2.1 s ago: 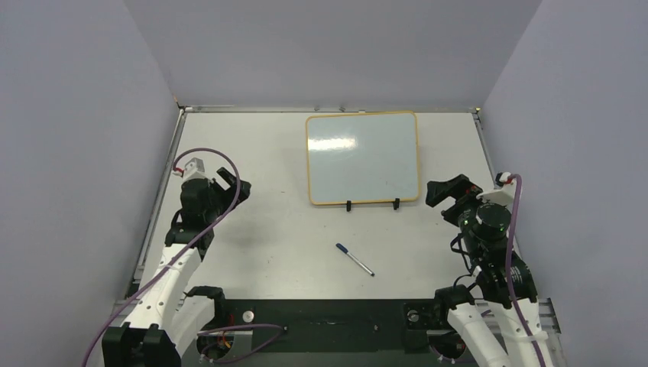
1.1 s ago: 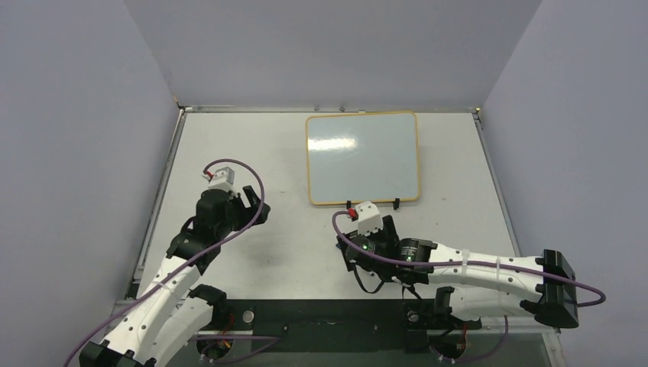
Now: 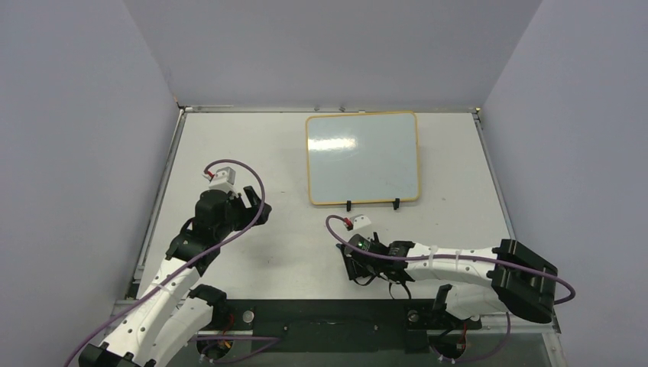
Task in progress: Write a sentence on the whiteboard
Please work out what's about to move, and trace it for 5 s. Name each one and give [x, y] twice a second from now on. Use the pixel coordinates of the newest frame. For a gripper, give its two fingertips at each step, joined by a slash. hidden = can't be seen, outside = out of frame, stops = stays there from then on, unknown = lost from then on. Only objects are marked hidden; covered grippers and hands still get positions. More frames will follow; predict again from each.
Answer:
white marker pen: [356, 261] hidden [333, 252] [336, 243] [334, 241] [332, 242] [330, 243] [327, 239] [326, 236] stops
blue marker cap: [341, 247] hidden [325, 239] [328, 230] [324, 227] [322, 227] [320, 228] [317, 224] [316, 220] stops
robot's left gripper: [248, 211]/[269, 207] [249, 211]/[270, 207] [263, 210]/[282, 209] [289, 201]/[301, 203] [313, 218]/[323, 222] [321, 218]/[326, 221] [321, 217]/[327, 220] [314, 208]/[321, 209] stops
robot's right gripper: [349, 268]/[366, 261] [349, 266]/[351, 266] [336, 262]/[338, 260] [340, 251]/[342, 249] [335, 246]/[337, 244] [333, 247]/[335, 245] [331, 247]/[333, 245] [330, 247]/[332, 245] [328, 241]/[330, 239] [328, 241]/[330, 239] [320, 240]/[345, 222]

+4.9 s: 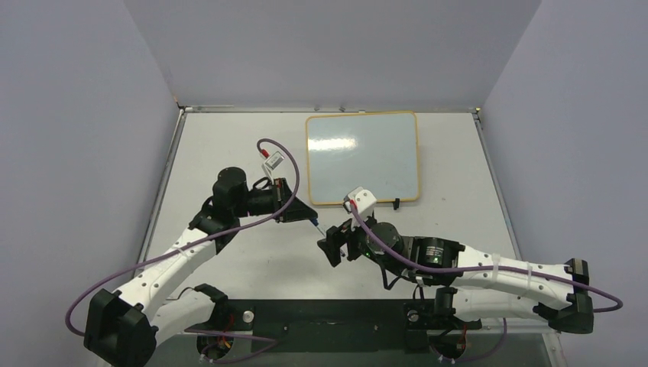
white marker pen: [326, 236] [324, 205] [320, 172] [326, 159] [331, 162] [332, 168] [329, 170] [326, 173] [324, 177] [323, 183] [321, 186]
blue marker cap: [313, 220] [306, 195] [298, 166] [301, 156] [305, 159] [307, 165] [303, 168] [299, 171] [299, 175] [300, 180] [299, 184]
robot's left gripper: [316, 213]/[317, 213] [306, 183]/[306, 183] [292, 153]/[292, 153] [297, 148]/[296, 148] [304, 151]/[303, 151] [305, 156]/[305, 157] [301, 157]/[300, 158] [303, 168]/[303, 169] [308, 175]/[308, 176] [308, 180]/[308, 183] [309, 185]/[308, 193]
robot's right gripper: [319, 242]/[342, 224] [340, 213]/[368, 205] [349, 193]/[370, 193] [339, 181]/[354, 177] [333, 171]/[344, 168] [322, 160]/[329, 159] [313, 160]/[314, 160] [311, 164]/[313, 164] [311, 169]/[313, 168] [313, 174]/[314, 173] [312, 178]/[313, 177]

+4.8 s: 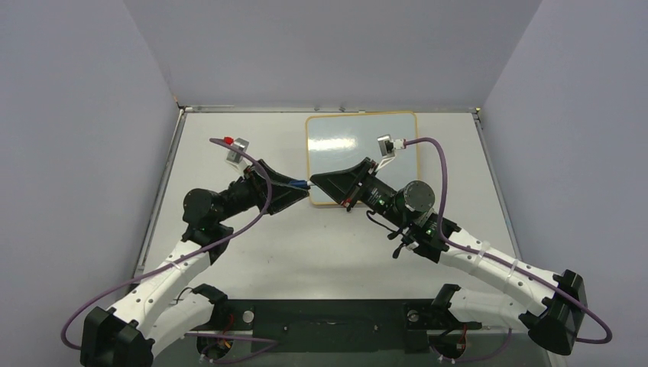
white marker pen: [321, 186] [321, 187] [321, 190] [353, 181] [371, 186] [382, 193] [394, 197] [406, 203] [414, 208] [421, 209] [422, 209]
blue marker cap: [299, 183] [299, 185] [299, 188] hidden hidden hidden [255, 238] stops
robot's left gripper: [308, 184]/[308, 190] [305, 180]/[304, 187] [304, 184]/[304, 186] [298, 191]/[299, 193] [275, 199]/[277, 198] [251, 233]/[257, 229] [246, 221]/[256, 215] [285, 142]/[299, 142] [320, 104]/[333, 106] [328, 108]/[342, 110] [330, 114]/[343, 116]
robot's right gripper: [312, 176]/[314, 175] [312, 178]/[313, 177] [312, 180]/[313, 180] [348, 172]/[349, 172] [364, 177]/[366, 178] [373, 187]/[375, 187] [384, 192]/[386, 192] [398, 196]/[400, 196] [405, 202]/[408, 202] [413, 201]/[415, 201] [413, 202]/[416, 203]

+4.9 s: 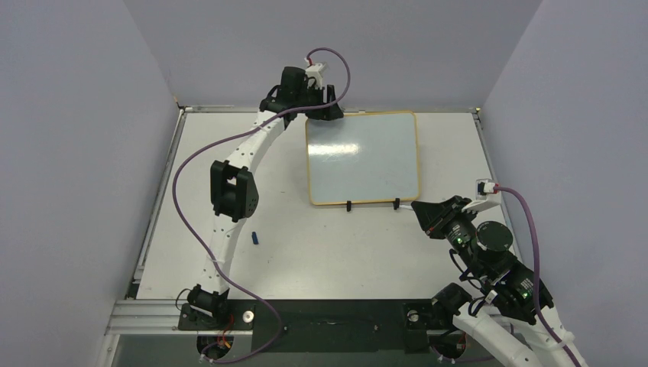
yellow-framed whiteboard: [362, 158] [371, 166] [376, 171] [379, 175] [382, 182] [385, 197] [380, 217] [365, 229] [362, 211] [361, 201] [375, 196]
robot's left gripper: [330, 114]/[343, 116] [336, 125]/[349, 131] [353, 132]/[365, 141] [364, 137]/[370, 141] [372, 146]/[375, 149] [378, 161]/[383, 167] [368, 182]/[371, 189] [345, 196]/[348, 202] [354, 179]/[356, 180] [353, 165]/[354, 165] [364, 163]/[365, 163]

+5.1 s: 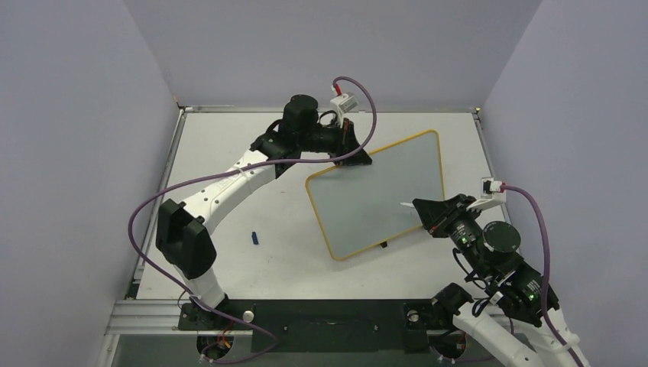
white marker pen: [422, 208] [425, 210] [426, 210] [425, 209] [409, 203] [392, 197] [387, 197] [385, 198] [387, 199] stops
yellow-framed whiteboard: [380, 195] [390, 189] [393, 189] [392, 189] [388, 190] [383, 190] [380, 194] stops
robot's left gripper: [371, 159]/[372, 160] [385, 153]/[386, 154] [388, 154]/[389, 155] [388, 155]/[389, 156] [386, 157]/[388, 158] [374, 154]/[376, 156] [364, 158]/[366, 159] [360, 159]/[365, 162] [360, 158]/[366, 163] [357, 149]/[366, 155] [349, 141]/[358, 147]
robot's right gripper: [415, 200]/[417, 200] [419, 201]/[421, 202] [419, 202]/[422, 203] [420, 202]/[423, 203] [405, 199]/[407, 199] [382, 191]/[384, 190] [379, 190]/[381, 190] [376, 191]/[379, 190] [378, 192]/[381, 191] stops

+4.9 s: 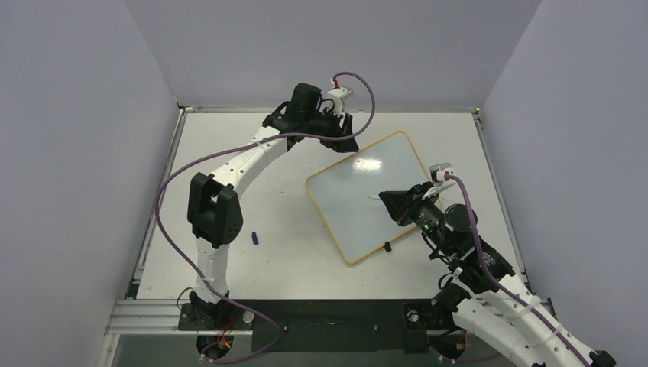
white marker pen: [390, 201] [390, 201] [386, 202] [389, 204] [389, 204] [376, 205] [367, 206] [361, 200] [355, 194] [352, 197] [354, 201]
robot's left gripper: [349, 143]/[358, 149] [329, 134]/[340, 140] [308, 154]/[320, 158] [322, 159]/[329, 162] [330, 172]/[336, 175] [338, 175]/[340, 175] stops
robot's right gripper: [381, 193]/[383, 192] [382, 194]/[384, 193] [377, 194]/[380, 194] [381, 196]/[383, 195] [381, 197]/[384, 196] [371, 195]/[373, 194] [356, 202]/[359, 201] [353, 189]/[356, 188] [347, 185]/[350, 184] [345, 186]/[347, 185] [346, 192]/[348, 192]

